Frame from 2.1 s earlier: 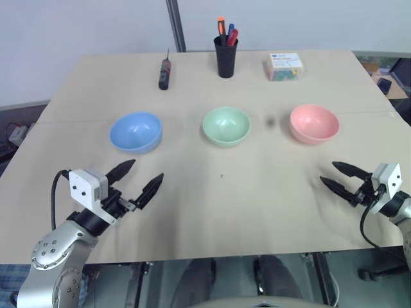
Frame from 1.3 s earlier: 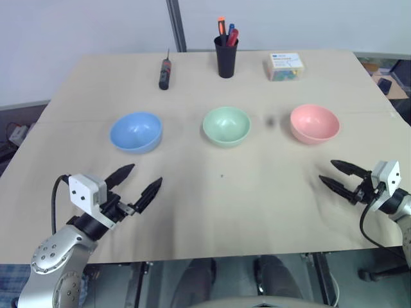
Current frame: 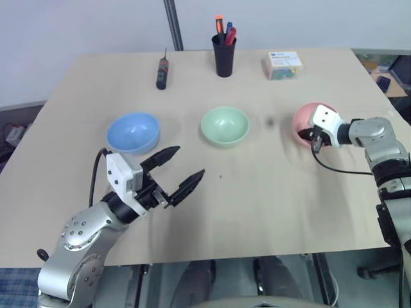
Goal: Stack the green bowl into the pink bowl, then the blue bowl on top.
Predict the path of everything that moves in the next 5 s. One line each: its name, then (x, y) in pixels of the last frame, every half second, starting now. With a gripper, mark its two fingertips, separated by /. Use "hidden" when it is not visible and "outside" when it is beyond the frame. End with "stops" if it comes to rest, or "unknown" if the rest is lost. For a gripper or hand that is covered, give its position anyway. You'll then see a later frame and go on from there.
pink bowl: (316, 124) (314, 124) (313, 124) (313, 124) (289, 137) (265, 151) (250, 165) (248, 166) stops
left gripper: (180, 147)/(205, 169) (182, 146)/(206, 169) (181, 152)/(205, 176) (179, 157)/(201, 181) (176, 159)/(198, 183) (173, 161)/(195, 186) (173, 163)/(194, 188) (172, 162)/(194, 186) (159, 158)/(183, 180) (137, 153)/(166, 171) (124, 149)/(156, 165)
right gripper: (297, 133)/(301, 137) (300, 119)/(298, 128) (306, 109)/(295, 133) (307, 131)/(298, 148) (286, 149)/(278, 163) (265, 167)/(258, 179) (245, 174)/(249, 195) (244, 142)/(245, 179) (227, 120)/(224, 154) (210, 123)/(204, 150) (211, 131)/(206, 145)

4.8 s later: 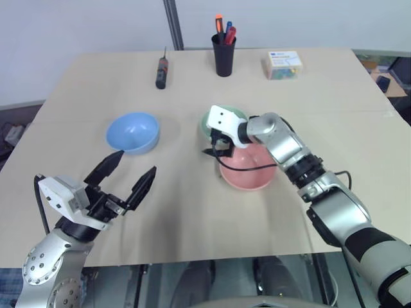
pink bowl: (248, 166) (252, 172) (255, 173) (257, 175) stops
green bowl: (225, 126) (224, 119) (241, 129) (257, 140) (268, 152) (262, 167) (260, 173) stops
left gripper: (124, 151)/(156, 166) (123, 146)/(155, 163) (134, 141)/(163, 160) (145, 136)/(171, 156) (153, 132)/(177, 153) (153, 132)/(177, 152) (142, 131)/(168, 148) (121, 128)/(149, 143) (133, 129)/(156, 145) (145, 130)/(164, 147) (144, 139)/(157, 148)
right gripper: (209, 132)/(202, 151) (215, 130)/(213, 136) (235, 144)/(231, 152) (256, 158)/(250, 168) (270, 166)/(263, 180) (273, 144)/(267, 166) (304, 123)/(296, 146) (319, 137)/(312, 157) (317, 136)/(311, 157) stops

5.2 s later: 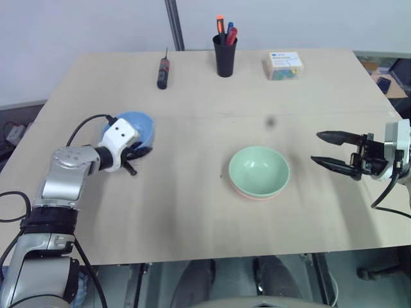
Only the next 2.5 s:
blue bowl: (128, 132) (173, 116) (250, 123) (263, 150) (260, 167) (260, 167)
left gripper: (143, 142)/(153, 148) (179, 128)/(190, 135) (244, 140)/(253, 152) (256, 162)/(260, 177) (255, 138)/(254, 161) (188, 134)/(199, 148)
right gripper: (317, 134)/(311, 157) (316, 135)/(310, 158) (315, 136)/(310, 160) (313, 137)/(308, 160) (315, 139)/(310, 162) (322, 148)/(317, 169)

